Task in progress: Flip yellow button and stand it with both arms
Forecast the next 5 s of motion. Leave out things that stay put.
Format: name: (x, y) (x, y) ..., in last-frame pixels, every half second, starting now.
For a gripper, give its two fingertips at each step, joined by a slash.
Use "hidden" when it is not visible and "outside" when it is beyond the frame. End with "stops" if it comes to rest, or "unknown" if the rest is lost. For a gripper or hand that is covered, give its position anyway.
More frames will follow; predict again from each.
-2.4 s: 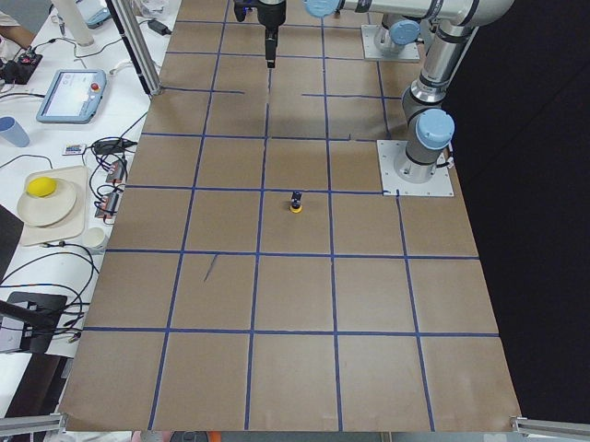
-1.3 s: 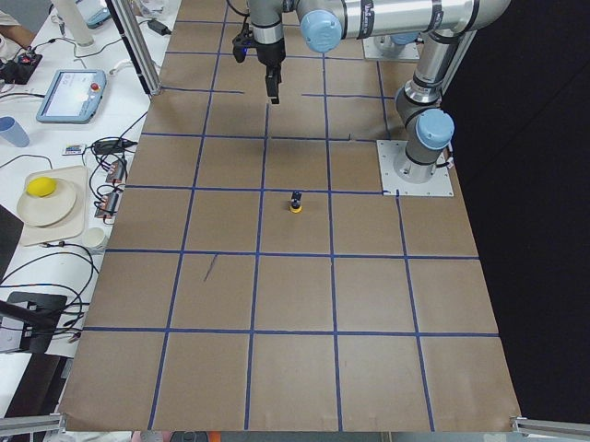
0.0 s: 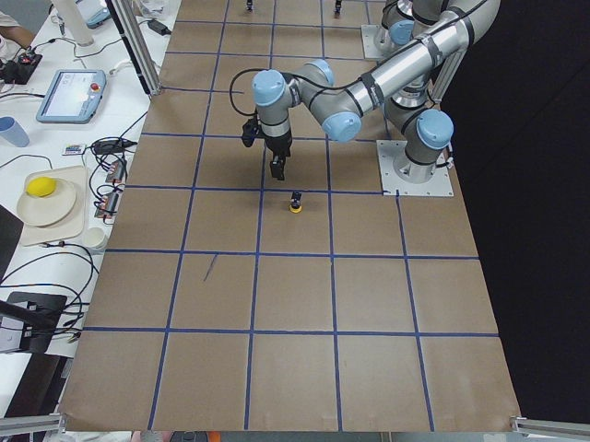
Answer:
yellow push button with black body: (296, 203) (296, 203) (296, 203) (296, 203) (295, 202) (292, 201) (288, 194) (275, 150) hidden hidden hidden
robot's left gripper: (283, 179)/(288, 158) (293, 200)/(298, 179) (290, 204)/(298, 184) (291, 208)/(298, 187) (293, 209)/(299, 189) (294, 205)/(297, 195) (288, 200)/(291, 190) (275, 156)/(278, 145) (272, 85)/(275, 74) (283, 35)/(284, 22) (289, 4)/outside

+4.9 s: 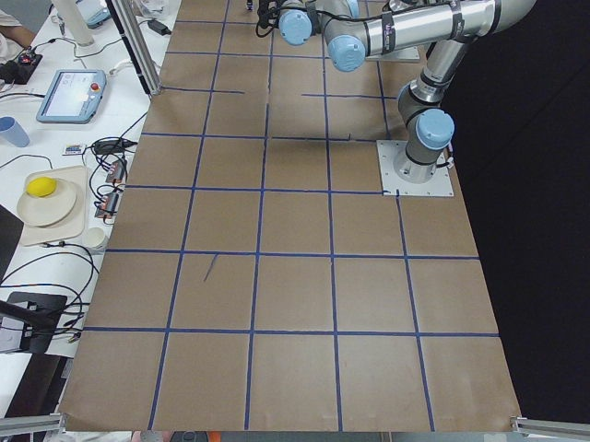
robot's left gripper: (288, 10)/outside outside outside outside outside outside outside outside outside outside outside

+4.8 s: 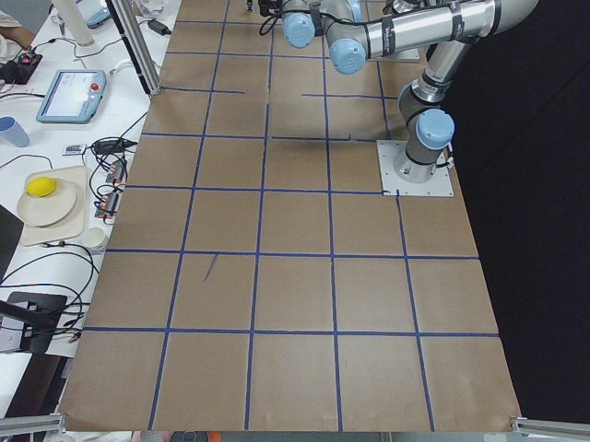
robot's left gripper: outside outside (289, 9)/outside (288, 30)/outside (287, 63)/(284, 36) (280, 79)/(279, 58) (275, 79)/(277, 61) (273, 75)/(276, 58) (271, 73)/(274, 55) stops
robot's right gripper: outside outside outside outside outside outside outside outside stops

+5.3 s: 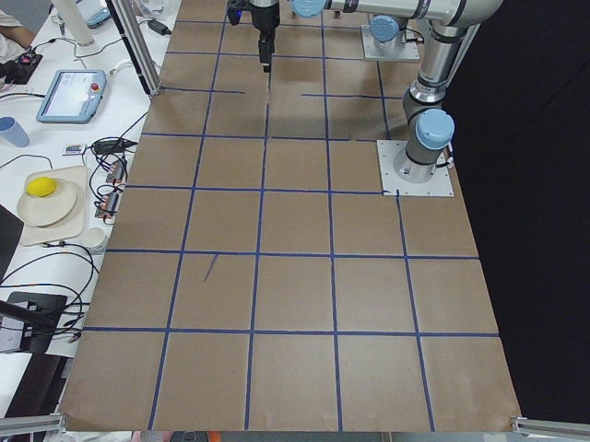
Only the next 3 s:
robot's right gripper: (286, 2)/outside outside outside outside outside stops

